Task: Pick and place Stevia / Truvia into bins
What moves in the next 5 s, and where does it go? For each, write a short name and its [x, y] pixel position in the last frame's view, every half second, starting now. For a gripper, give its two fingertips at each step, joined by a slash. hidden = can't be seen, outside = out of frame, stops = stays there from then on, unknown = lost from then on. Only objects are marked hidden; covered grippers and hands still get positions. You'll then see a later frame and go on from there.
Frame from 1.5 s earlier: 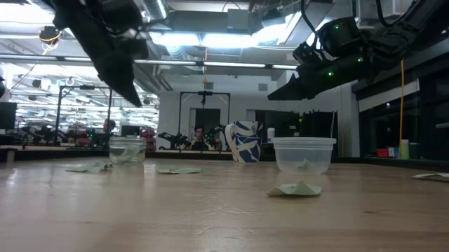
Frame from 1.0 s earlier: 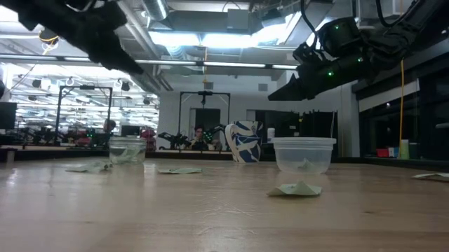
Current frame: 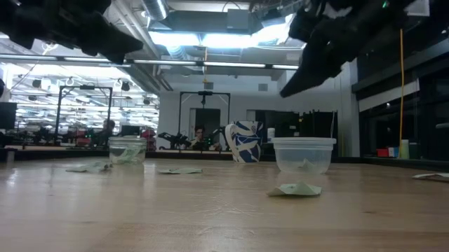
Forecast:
pale green sweetener packet: [435, 177] [435, 177] [435, 177] [435, 177] [435, 177] [436, 177] [437, 176] [439, 172] [434, 162] [404, 137] [344, 92]
robot's left gripper: [140, 44]/[140, 44] [126, 26]/[125, 26] [124, 30]/[124, 30] [128, 27]/[128, 27] [134, 33]/[134, 33] [136, 35]/[136, 35] [135, 35]/[135, 35] [135, 36]/[135, 36] [136, 37]/[136, 37] [141, 63]/[141, 63] [142, 64]/[142, 64]
robot's right gripper: [280, 95]/[280, 96] [346, 68]/[346, 69] [440, 97]/[440, 97] [447, 108]/[447, 108] outside outside outside outside outside [417, 144]/[416, 145] [347, 99]/[347, 99]

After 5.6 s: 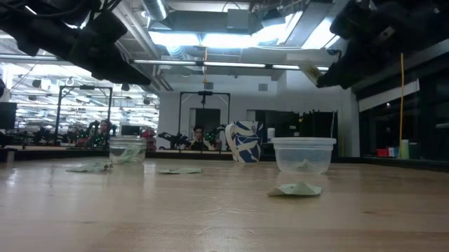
pale green sweetener packet: [311, 74] [302, 59] [300, 89] [298, 118] [299, 136] [298, 136] [303, 159] [304, 165] stops
robot's left gripper: [149, 82]/[149, 82] [151, 83]/[151, 83] [154, 77]/[154, 77] [154, 77]/[154, 77] [154, 77]/[154, 77] [154, 77]/[154, 77] [154, 76]/[154, 76] [154, 75]/[154, 75] [154, 71]/[153, 71] [154, 66]/[150, 61] [139, 74]/[131, 66]
robot's right gripper: [315, 85]/[315, 85] [306, 71]/[306, 71] [303, 89]/[303, 89] [310, 122]/[310, 122] [311, 141]/[311, 142] [311, 142]/[311, 142] [313, 140]/[313, 141] [281, 109]/[281, 109] [267, 92]/[267, 92] [265, 89]/[265, 89] [265, 89]/[264, 89]

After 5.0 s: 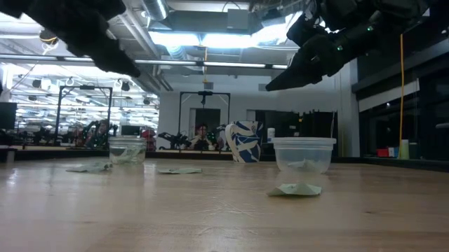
pale green sweetener packet: [90, 167] [90, 167] [90, 167] [91, 167] [93, 166] [89, 165] [107, 129] [122, 92] [131, 90] [131, 104] [126, 126]
robot's left gripper: [139, 74]/[131, 66] [107, 110]/[101, 106] [107, 140]/[100, 142] [114, 162]/[104, 166] [108, 169]/[101, 171] [104, 166]/[104, 166] [125, 121]/[125, 121] [132, 82]/[132, 82] [139, 82]/[139, 82] [137, 94]/[137, 94] [134, 118]/[134, 118]

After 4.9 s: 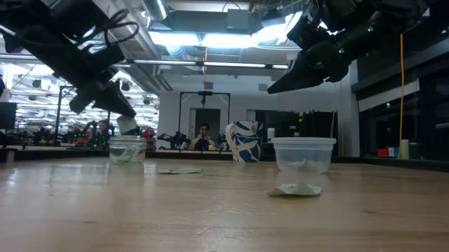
pale green sweetener packet: [126, 124] [125, 136] [124, 144] [126, 150] stops
robot's left gripper: [135, 114]/[135, 114] [134, 129]/[134, 129] [134, 133]/[133, 134] [148, 110]/[148, 114] [160, 67]/[160, 68] [151, 54]/[151, 54] [151, 54]/[151, 54] [159, 52]/[159, 52] [163, 45]/[163, 45] [152, 52]/[152, 52] [152, 54]/[152, 54]
robot's right gripper: [266, 92]/[266, 92] [266, 92]/[266, 92] [266, 92]/[266, 92] [266, 92]/[266, 92] [266, 92]/[266, 92] [266, 86]/[266, 86] [266, 49]/[266, 49] [278, 62]/[278, 62] [305, 72]/[305, 72] [306, 78]/[301, 82] [301, 80]/[290, 90]

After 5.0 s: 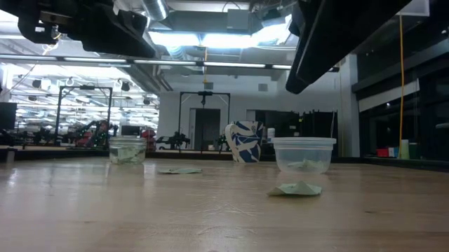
pale green sweetener packet: [295, 190] [295, 190] [295, 190] [294, 190] [288, 191] [289, 192] [284, 167] [276, 112] [288, 74] [306, 72] [307, 89]
robot's left gripper: [152, 54]/[152, 54] [151, 57]/[151, 57] [151, 57]/[151, 57] [151, 57]/[151, 57] [151, 59]/[151, 59] [151, 59]/[151, 59] [150, 60]/[150, 60] [146, 68]/[146, 68] [147, 71]/[147, 71] [136, 51]/[136, 51] [141, 60]/[141, 60]
robot's right gripper: [301, 80]/[290, 90] [318, 154]/[305, 152] [306, 183]/[295, 177] [299, 182]/[290, 177] [291, 207]/[284, 197] [289, 203]/[289, 203] [288, 164]/[288, 164] [271, 103]/[271, 103] [282, 61]/[282, 61] [304, 73]/[304, 73] [300, 76]/[300, 76]

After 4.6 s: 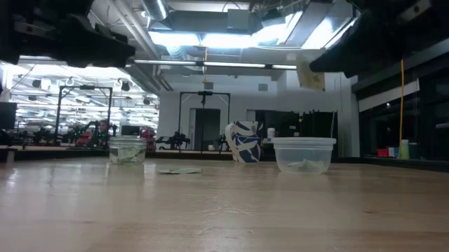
pale green sweetener packet: [310, 74] [307, 92] [308, 112] [306, 132] [300, 150] [298, 160] stops
robot's left gripper: [133, 50]/[133, 50] [141, 60]/[141, 60] [141, 61]/[141, 61] [141, 61]/[141, 61] [141, 62]/[141, 62] [141, 61]/[141, 61] [143, 66]/[143, 65] [150, 93]/[146, 89] [170, 127]/[168, 125] [172, 137]/[170, 137] [169, 147]/[169, 148]
robot's right gripper: [307, 69]/[307, 69] [301, 87]/[301, 87] [302, 108]/[302, 108] [302, 135]/[302, 135] [297, 137]/[298, 138] [293, 123]/[295, 124] [285, 58]/[285, 59] [268, 83]/[268, 83] [261, 96]/[260, 96] [263, 99]/[262, 99] [263, 100]/[262, 100]

